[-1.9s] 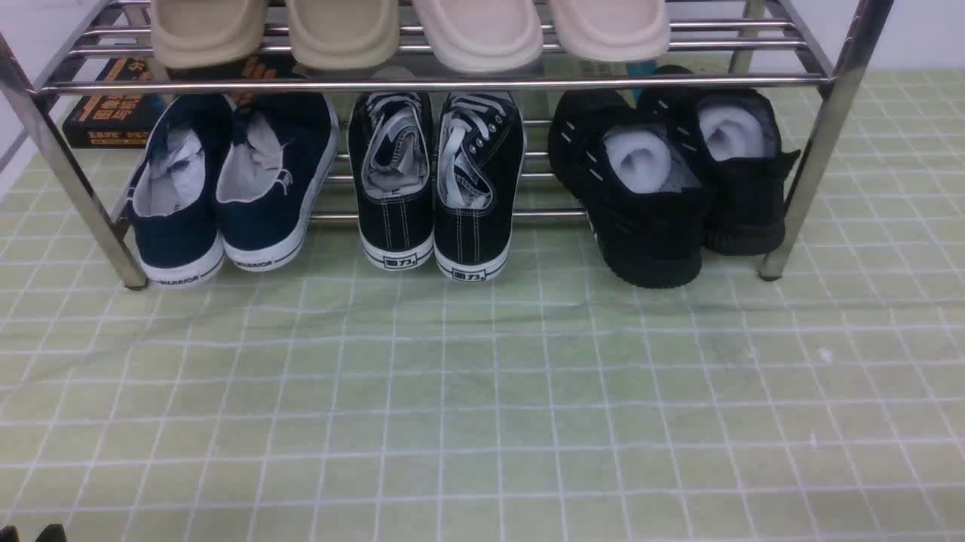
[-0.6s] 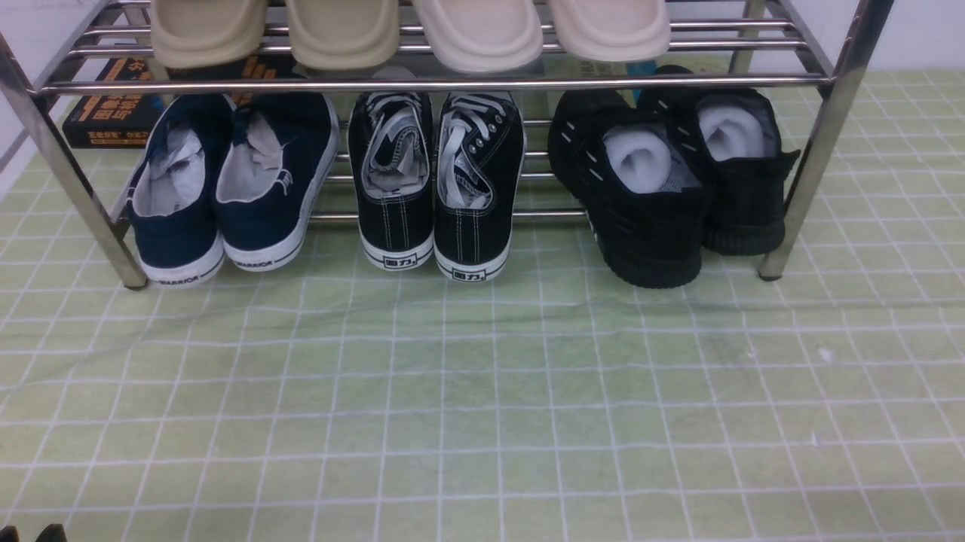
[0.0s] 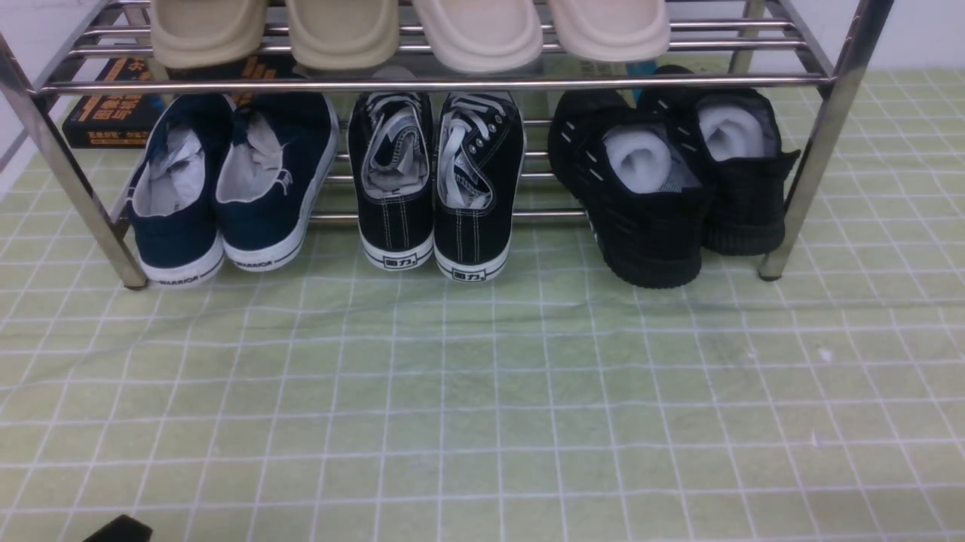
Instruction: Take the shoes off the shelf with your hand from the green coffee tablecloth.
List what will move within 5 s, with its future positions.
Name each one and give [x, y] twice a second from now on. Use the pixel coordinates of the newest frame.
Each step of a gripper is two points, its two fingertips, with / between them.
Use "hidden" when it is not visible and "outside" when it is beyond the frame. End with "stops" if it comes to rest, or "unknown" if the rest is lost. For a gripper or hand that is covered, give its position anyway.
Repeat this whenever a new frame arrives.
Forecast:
black canvas sneaker with white laces: [394, 172] [394, 172] [394, 172] [394, 172] [394, 172] [394, 172] [384, 179] [334, 216] [284, 253] [282, 413] [308, 390]
robot's left gripper: outside/[130, 537] [76, 504]/[78, 498] [30, 459]/[31, 458] [206, 226]/[255, 214] [334, 172]/[388, 164] [334, 189]/[381, 184] [360, 187]/[362, 187] [321, 198]/[324, 197] [210, 258]/[214, 258] [220, 434]/[223, 433] [252, 414]/[256, 412]

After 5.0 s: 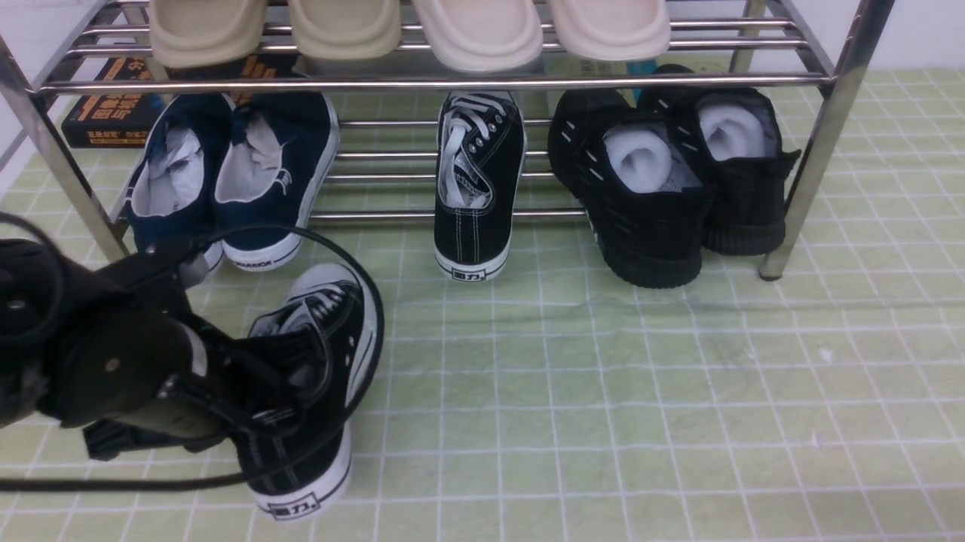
black canvas sneaker with white laces: [308, 390] [313, 409] stops
black canvas sneaker with white laces: [478, 181] [478, 181] [478, 181] [478, 181] [478, 181] [478, 181] [478, 181] [478, 181] [478, 181] [478, 181] [425, 197]
robot's left gripper: [252, 414]/[256, 412] [249, 423]/[288, 406] [152, 315]/[206, 301] [81, 381]/[81, 381] [87, 384]/[87, 384] [85, 385]/[89, 384] [85, 386]/[91, 384] [81, 388]/[90, 386] [79, 390]/[90, 388] [71, 388]/[84, 385] [59, 391]/[76, 388]
robot's right gripper: outside outside outside outside outside outside [773, 384]/[773, 384] [482, 286]/[484, 285] [393, 198]/[439, 186] [411, 209]/[451, 198] [383, 201]/[385, 200]

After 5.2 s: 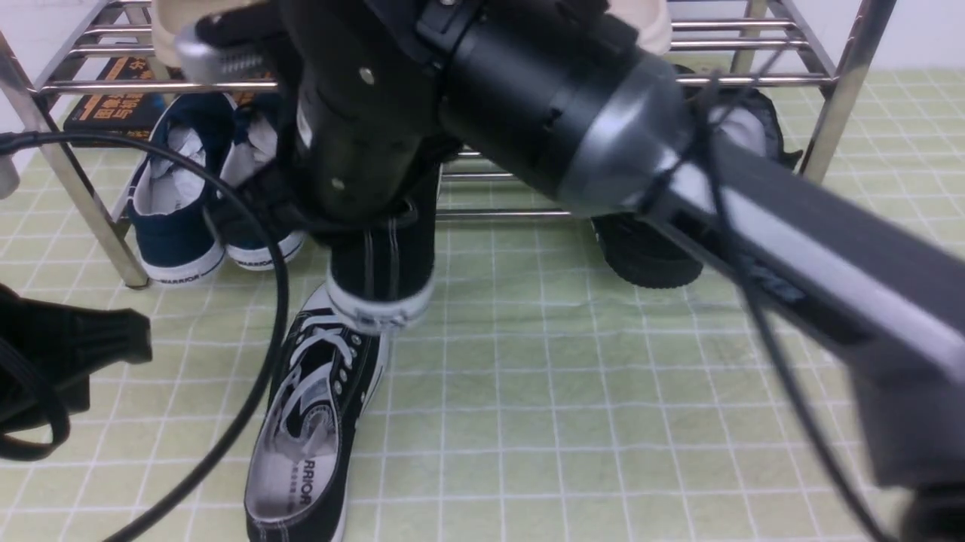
black canvas sneaker with white laces: [389, 208] [475, 312] [471, 363] [460, 376] [458, 383] [455, 390] stops
robot's left gripper: [57, 392]/[75, 389] [39, 394]/[61, 390] [38, 393]/[62, 389] [37, 393]/[63, 389] [36, 394]/[64, 389] [34, 398]/[63, 393] [30, 402]/[60, 397] [35, 399]/[46, 397] [4, 381]/[4, 381] outside [1, 399]/[5, 399]
robot's right gripper: [328, 226]/[331, 225] [460, 396]/[464, 395] [417, 396]/[420, 395] [392, 423]/[400, 421] [366, 451]/[424, 432] [461, 299]/[480, 285] outside outside outside outside outside

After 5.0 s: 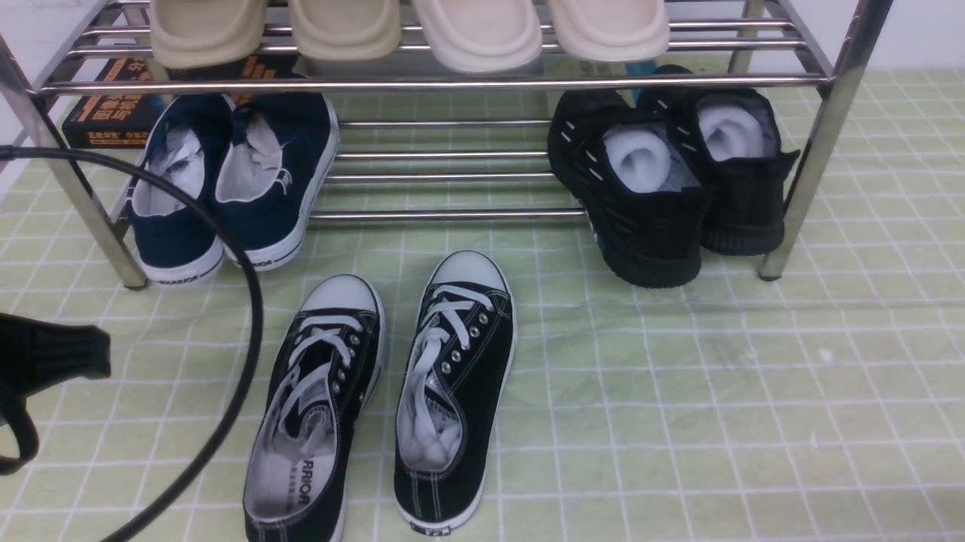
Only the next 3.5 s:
robot's left gripper: [1, 399]/[5, 399] outside/[1, 397] outside [30, 417]/[35, 416] [103, 511]/[109, 511] outside outside outside

